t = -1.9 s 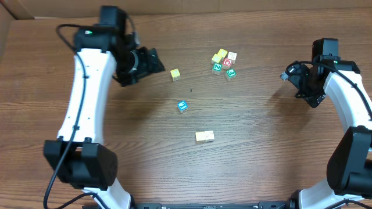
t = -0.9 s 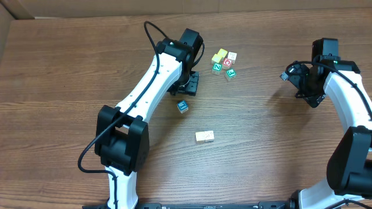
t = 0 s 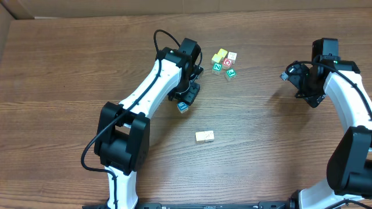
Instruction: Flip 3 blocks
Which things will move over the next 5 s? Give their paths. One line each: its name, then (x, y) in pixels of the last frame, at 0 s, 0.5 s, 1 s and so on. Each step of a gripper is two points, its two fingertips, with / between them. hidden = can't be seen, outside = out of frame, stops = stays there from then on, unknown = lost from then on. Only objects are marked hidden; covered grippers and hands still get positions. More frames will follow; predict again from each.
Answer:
robot's left gripper: (179, 96)/(191, 102) (179, 100)/(191, 105) (180, 100)/(191, 103) (175, 102)/(188, 104) (174, 105)/(187, 102) (176, 107)/(187, 105) stops

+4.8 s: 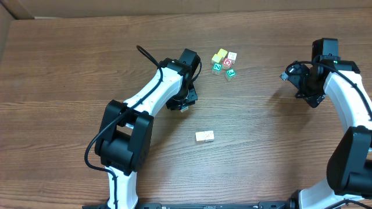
blue letter block: (183, 106) (181, 108) (180, 109) (178, 110) (179, 113) (180, 122) (181, 128) (181, 129) (182, 130) (184, 132) (187, 133)
robot's left gripper: (178, 106)/(186, 104) (178, 108)/(184, 106) (171, 111)/(181, 109) (174, 99)/(174, 99) (174, 102)/(174, 102) (179, 113)/(179, 113) (187, 124)/(187, 124) (176, 113)/(176, 113) (176, 125)/(176, 125) (177, 133)/(177, 133) (178, 125)/(178, 125)

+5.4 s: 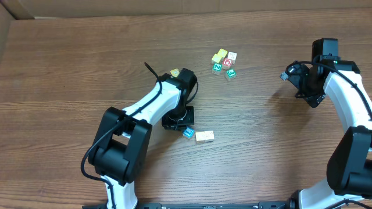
robot's left gripper: (182, 130)/(182, 130) (181, 133)/(181, 133) (186, 116)/(186, 116) (187, 124)/(187, 124) (189, 122)/(189, 122) (188, 127)/(188, 127) (188, 130)/(188, 130) (169, 130)/(169, 130) (177, 140)/(177, 140) (181, 140)/(181, 140) (183, 142)/(183, 142)

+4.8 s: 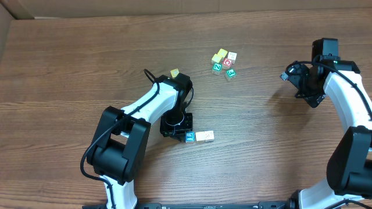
robot's left gripper: (182, 141)/(182, 141) (183, 142)/(183, 142) (184, 141)/(184, 141) (184, 140)/(184, 140) (184, 140)/(184, 140) (182, 139)/(182, 139) (181, 141)/(181, 141) (176, 136)/(176, 136) (179, 137)/(179, 137) (179, 140)/(179, 140) (183, 140)/(183, 140)
robot's right gripper: (284, 78)/(305, 97) (284, 78)/(305, 97) (284, 78)/(305, 97) (284, 78)/(305, 97) (284, 78)/(305, 97) (276, 102)/(279, 105) (261, 124)/(261, 124) (239, 128)/(239, 128) (227, 132)/(227, 132) (222, 134)/(222, 134) (221, 134)/(221, 134)

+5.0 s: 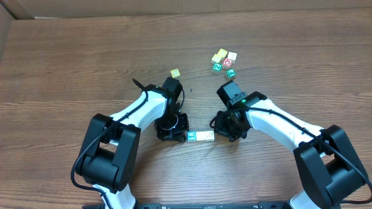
white picture block: (210, 136) (210, 136) (208, 137) (208, 137) (208, 138) (207, 139) (206, 141) stops
robot's left gripper: (183, 140)/(183, 140) (183, 139)/(183, 139) (183, 139)/(183, 139) (181, 141)/(181, 141) (183, 140)/(183, 140) (183, 139)/(183, 139) (182, 136)/(182, 136) (185, 131)/(185, 131) (186, 129)/(186, 129) (178, 132)/(178, 132) (178, 135)/(178, 135)
robot's right gripper: (221, 134)/(221, 134) (219, 136)/(219, 136) (214, 137)/(214, 137) (214, 137)/(214, 137) (215, 140)/(215, 140) (213, 142)/(213, 142) (210, 146)/(210, 146) (208, 150)/(208, 150) (208, 151)/(209, 151) (215, 150)/(216, 151) (214, 147)/(214, 147)

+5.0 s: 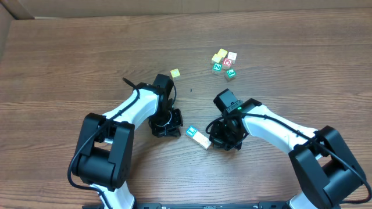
pale yellow block: (198, 138) (198, 138) (198, 138) (197, 138) (193, 138) (191, 138) (191, 138) (190, 138) (190, 138) (190, 138) hidden
white picture block: (206, 143) (205, 143) (205, 143) (204, 143) (198, 145) hidden hidden hidden hidden (192, 146) hidden
robot's left gripper: (178, 135)/(178, 135) (180, 130)/(180, 130) (184, 131)/(184, 131) (185, 128)/(185, 128) (185, 127)/(185, 127) (186, 125)/(186, 124) (187, 123)/(187, 123) (187, 121)/(187, 121) (178, 111)/(178, 111) (179, 114)/(179, 114) (183, 117)/(183, 117)
robot's right gripper: (214, 147)/(214, 147) (211, 148)/(211, 148) (211, 148)/(211, 148) (208, 149)/(208, 150) (202, 154)/(202, 154) (196, 156)/(196, 156) (195, 156)/(195, 156) (194, 156)/(194, 156) (198, 158)/(198, 158) (197, 158)/(197, 158) (195, 157)/(195, 157)

